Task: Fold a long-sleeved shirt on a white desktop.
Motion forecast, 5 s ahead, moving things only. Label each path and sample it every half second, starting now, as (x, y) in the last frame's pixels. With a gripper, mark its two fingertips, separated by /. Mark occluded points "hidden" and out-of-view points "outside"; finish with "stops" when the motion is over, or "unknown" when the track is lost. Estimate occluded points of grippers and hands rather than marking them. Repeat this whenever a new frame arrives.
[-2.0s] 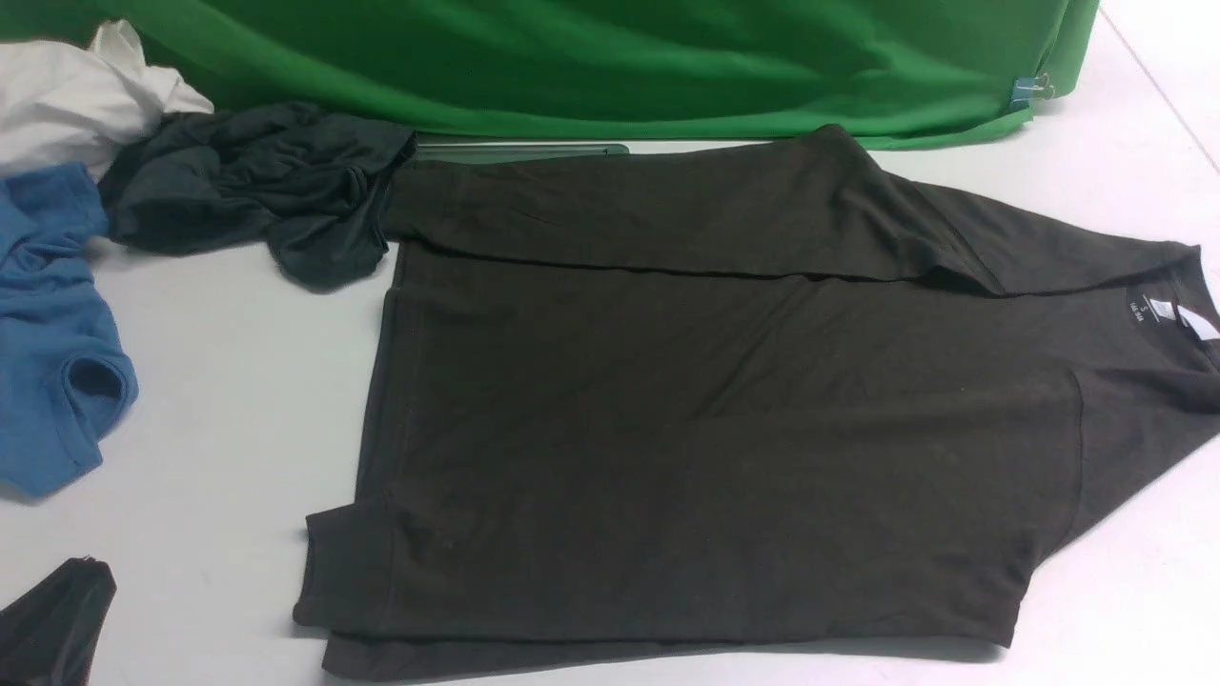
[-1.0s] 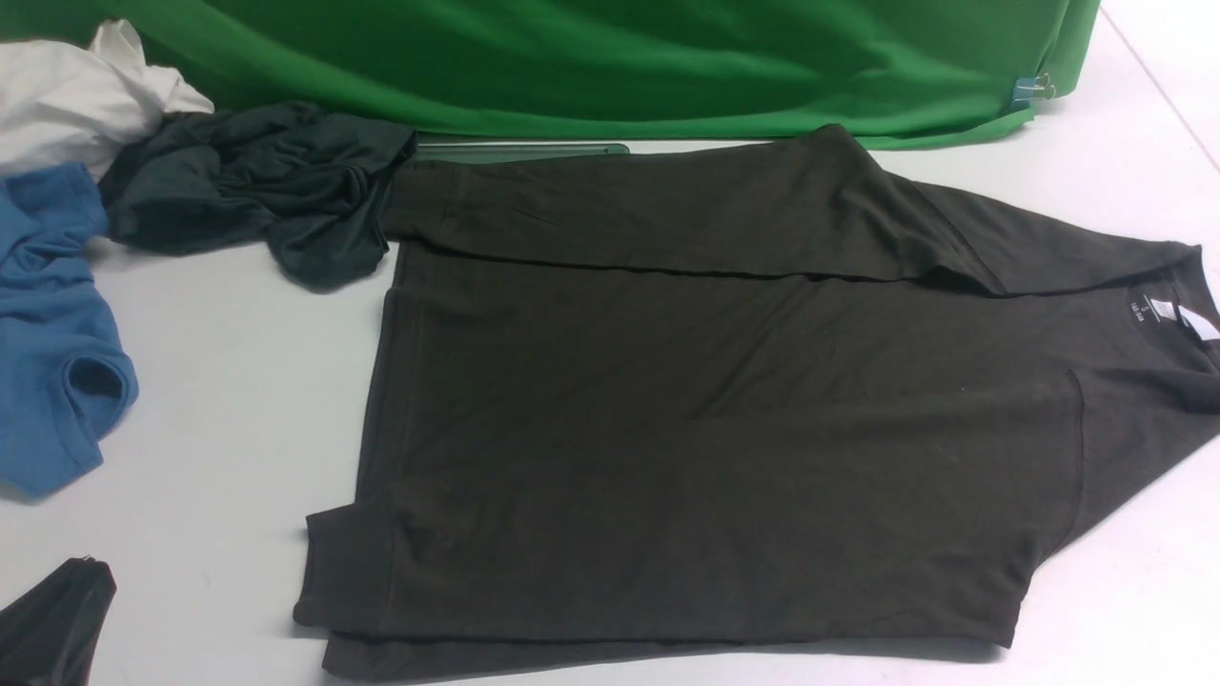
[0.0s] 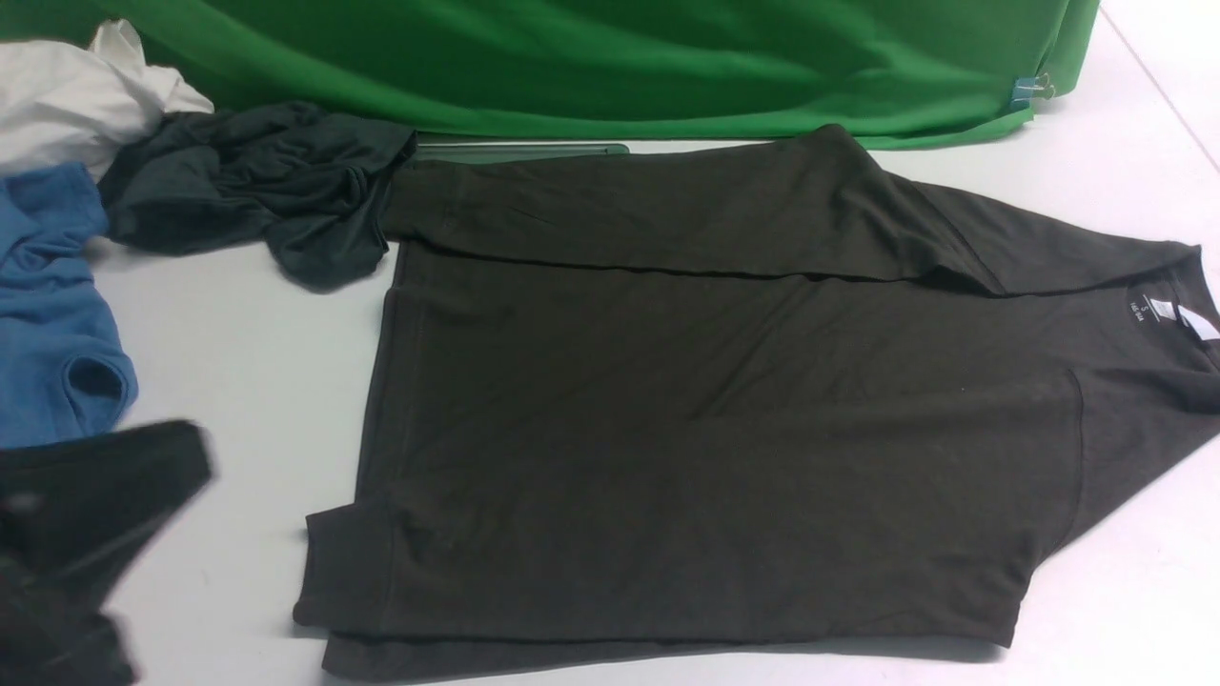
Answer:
robot's left gripper: (179, 451)/(183, 452) (358, 471)/(361, 473) (385, 493)/(388, 495) (379, 536)/(382, 537) (303, 519)/(343, 540) (312, 499)/(353, 526) (333, 537)/(344, 544) (327, 494)/(331, 496) (329, 386)/(334, 389) (328, 414)/(333, 416) (329, 415)/(333, 418)
robot's right gripper: outside outside outside outside outside outside outside outside (1031, 457)/(1066, 422) (909, 395)/(930, 355) (844, 434)/(856, 375)

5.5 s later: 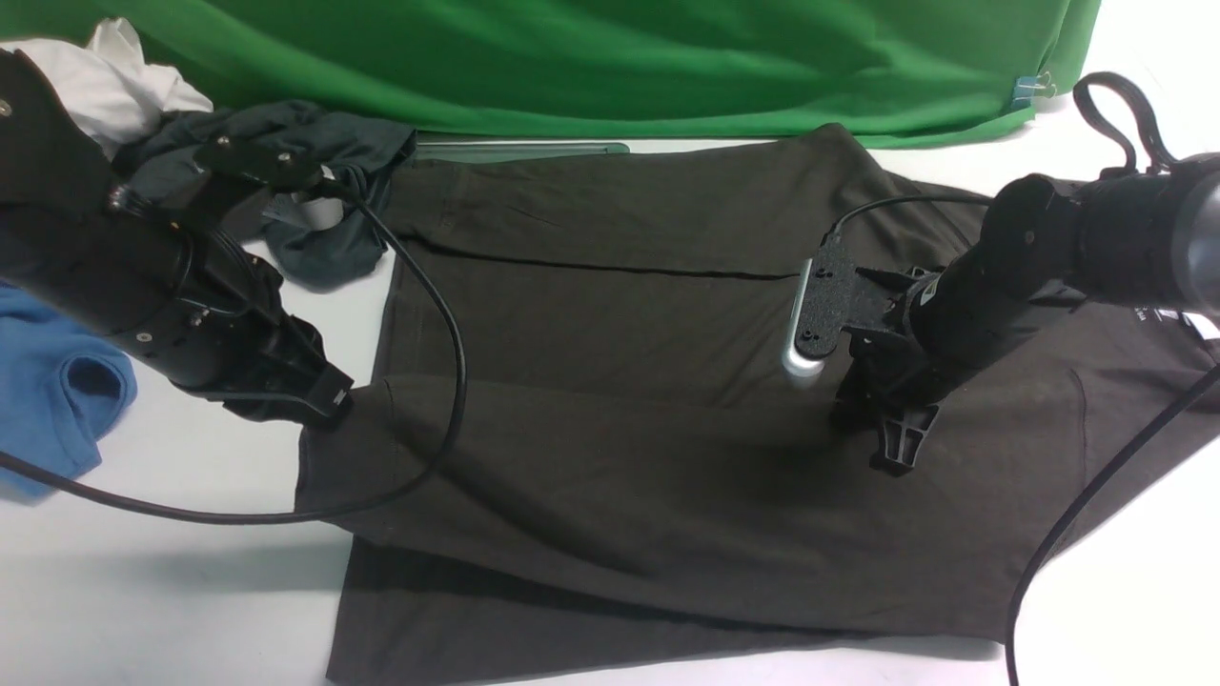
robot's left gripper: (330, 408)/(334, 410) (330, 408)/(334, 410) (331, 408)/(336, 410) (335, 404)/(339, 406) (336, 404)/(340, 406) (336, 401)/(341, 404) (336, 400)/(341, 402) (337, 391)/(341, 393) (354, 312)/(358, 314) (365, 315)/(369, 317) (357, 312)/(379, 323)
robot's right gripper: (844, 422)/(847, 405) (852, 379)/(852, 377) (838, 440)/(856, 386) (840, 442)/(845, 428) (852, 367)/(853, 365) (829, 438)/(852, 378) (838, 442)/(843, 428) (850, 395)/(851, 394) (888, 349)/(889, 347) (886, 358)/(894, 349) (834, 504)/(868, 456)

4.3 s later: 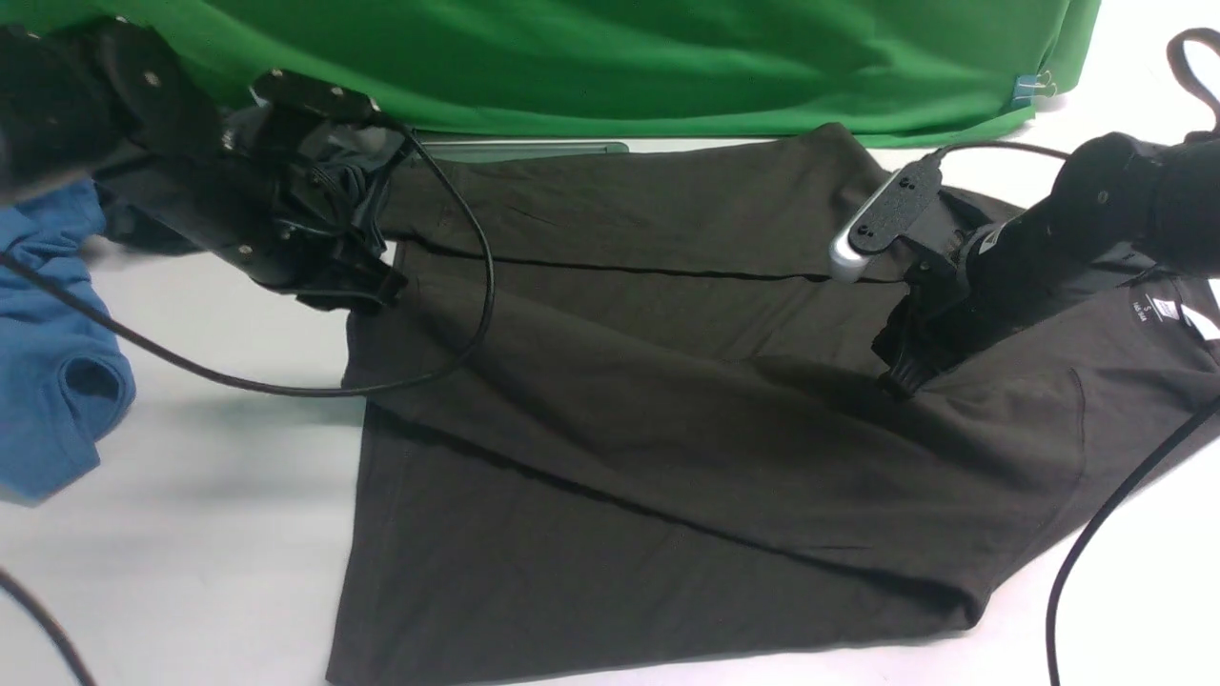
robot's left gripper: (371, 297)/(375, 298) (361, 308)/(369, 312) (353, 302)/(396, 320) (329, 196)/(331, 197) (306, 198)/(309, 200) (399, 196)/(401, 198) (412, 213)/(421, 260) (436, 199)/(440, 242) (439, 224)/(439, 228) (421, 208)/(421, 211) (424, 199)/(425, 203)
robot's right gripper: (884, 351)/(885, 349) (862, 390)/(901, 355) (861, 601)/(882, 539) (889, 573)/(890, 568) (895, 601)/(913, 555) (995, 390)/(1026, 348) outside outside outside outside (1065, 337)/(1112, 294)

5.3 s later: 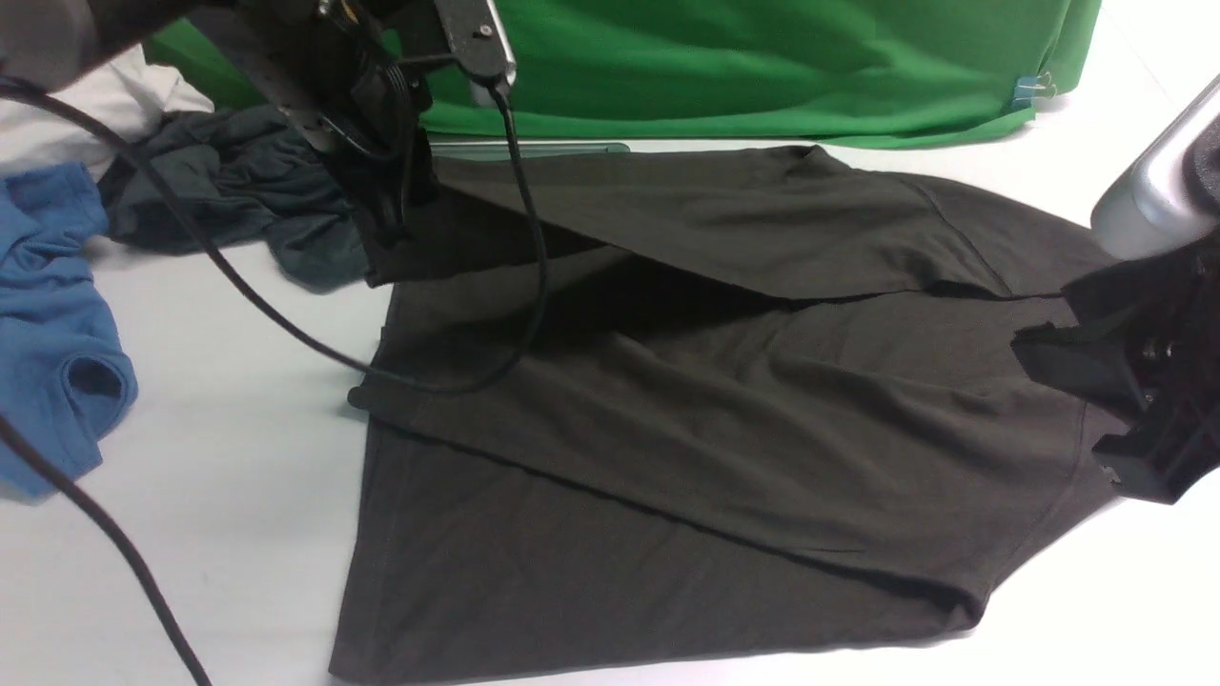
dark grey long-sleeved shirt: (734, 404) (732, 406) (732, 408) (732, 408) (732, 408) (732, 408) (721, 418) (698, 447) (698, 450) (701, 456) (721, 477)
robot's left gripper: (422, 189)/(423, 193) (391, 376)/(391, 380) (399, 383)/(409, 457) (410, 472)/(411, 475) (367, 617)/outside (365, 628)/(356, 684) (324, 600)/(326, 607) (266, 644)/(270, 651) (271, 648)/(275, 654) (255, 660)/(259, 667) (214, 629)/(219, 635)
robot's right gripper: (1036, 350)/(1079, 305) (1035, 349)/(1079, 304) (1034, 353)/(1077, 308) (993, 376)/(1034, 335) (1007, 391)/(1048, 349) (1007, 392)/(1047, 349) (1015, 392)/(1055, 349) (1050, 643)/(1071, 530) outside/(972, 597) (933, 639)/(932, 628) (980, 605)/(981, 598)

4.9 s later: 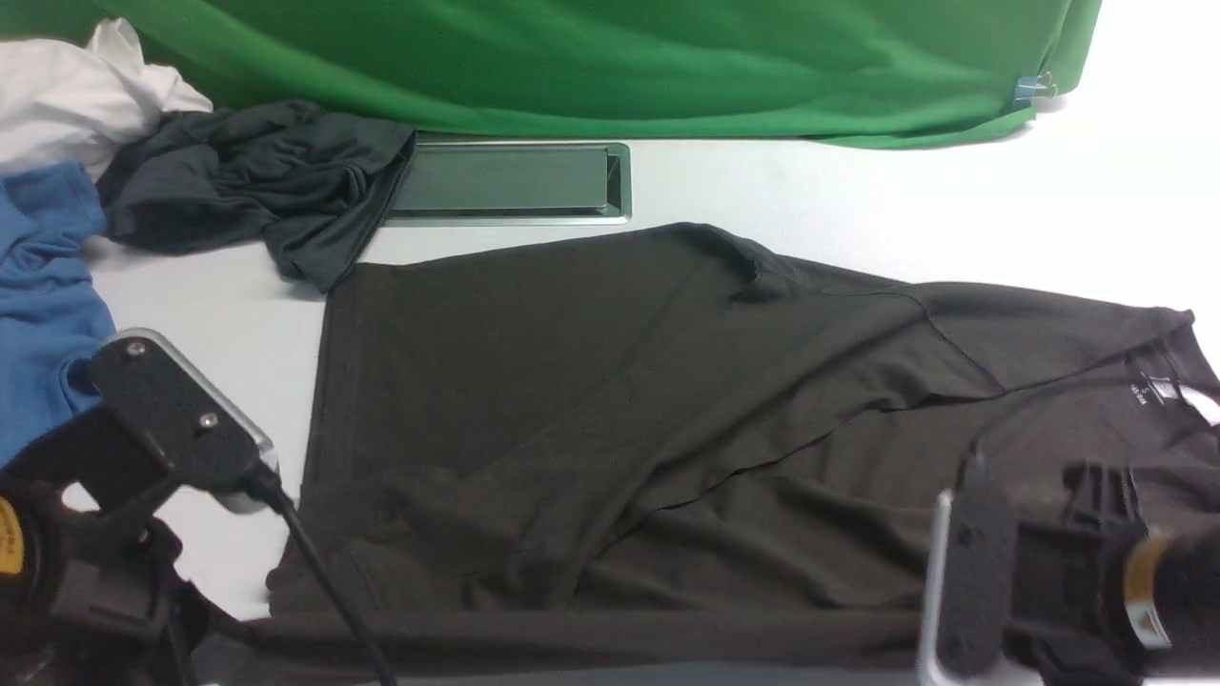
dark grey long-sleeved shirt: (724, 486) (697, 424) (672, 369) (664, 336) (658, 332) (654, 332) stops
robot's left gripper: (215, 647)/(220, 653) (252, 465)/(258, 468) (249, 297)/(254, 298) (274, 222)/(280, 224) (277, 202)/(297, 210) (331, 210)/(340, 215) (503, 282)/(505, 283) (494, 390)/(496, 391) (506, 369)/(508, 370) stops
robot's right gripper: (998, 632)/(999, 625) (923, 395)/(925, 390) (859, 255)/(861, 251) (824, 221)/(826, 218) (799, 211)/(836, 169) (773, 210)/(775, 209) (791, 186)/(795, 184) (1074, 208)/(1110, 207) (1081, 328)/(1148, 338) (1086, 315)/(1153, 322) (1111, 332)/(1127, 333)

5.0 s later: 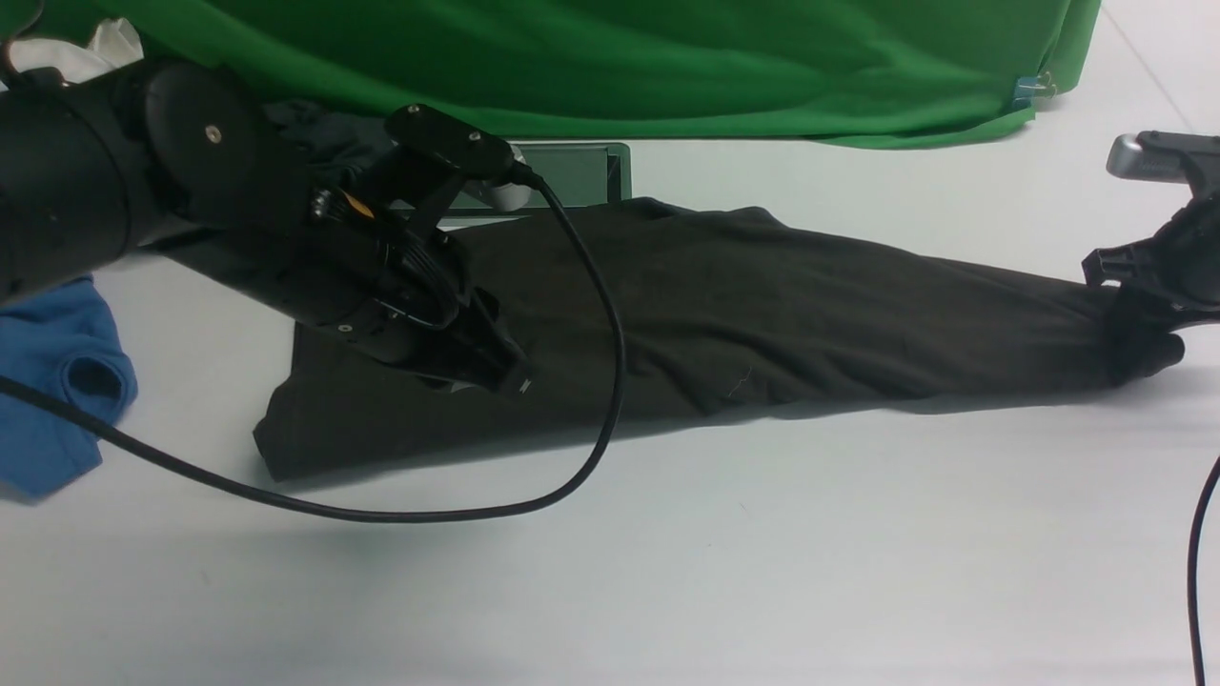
dark grey long-sleeved shirt: (648, 332) (652, 332) (654, 328) (659, 328) (659, 328) (658, 328) (669, 328) (839, 337) (791, 309) (737, 302) (684, 311)
robot's left gripper: (512, 368)/(514, 369) (512, 369)/(514, 370) (512, 369)/(514, 370) (513, 365)/(515, 366) (513, 365)/(515, 366) (513, 365)/(515, 366) (506, 338)/(508, 340) (436, 274)/(439, 276) stops
robot's right gripper: (1111, 332)/(1127, 333) (1136, 318)/(1143, 318) (1145, 290)/(1151, 289) (1133, 255)/(1144, 254) (1122, 262)/(1204, 256) (1092, 316)/(1171, 319) (1130, 320)/(1135, 320) outside (1089, 12)/(1095, 13) (748, 28)/(753, 28) (547, 121)/(551, 121)

